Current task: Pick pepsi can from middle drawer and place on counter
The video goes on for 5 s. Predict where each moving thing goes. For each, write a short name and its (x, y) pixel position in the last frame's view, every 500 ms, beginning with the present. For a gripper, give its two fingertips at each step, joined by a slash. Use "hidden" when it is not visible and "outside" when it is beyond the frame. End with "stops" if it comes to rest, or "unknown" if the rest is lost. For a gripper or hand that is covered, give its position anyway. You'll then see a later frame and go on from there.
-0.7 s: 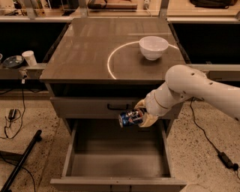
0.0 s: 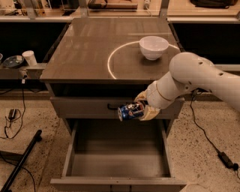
blue pepsi can: (132, 111) (132, 105) (132, 99) (132, 96) (131, 92) (131, 85) (131, 79) (133, 87) (134, 87) (134, 85) (134, 79)
robot gripper: (134, 102)/(140, 120) (134, 96)/(141, 114) (134, 89)/(142, 107) (134, 87)/(141, 105) (133, 82)/(141, 100) (132, 75)/(140, 94) (132, 69)/(141, 88) (134, 77)/(144, 94) (134, 77)/(144, 94) (134, 74)/(144, 92) (135, 68)/(145, 86)

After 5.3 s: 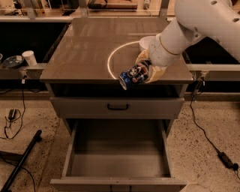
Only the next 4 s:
blue pepsi can: (135, 75) (133, 69) (132, 64) (125, 60) (120, 56) (118, 55) (117, 55) (117, 56) (117, 57)
robot gripper: (135, 64)/(145, 83) (134, 57)/(145, 77) (133, 52)/(144, 72) (126, 48)/(136, 68) (120, 45)/(130, 64) (117, 44)/(128, 61) (116, 44)/(127, 61) stops

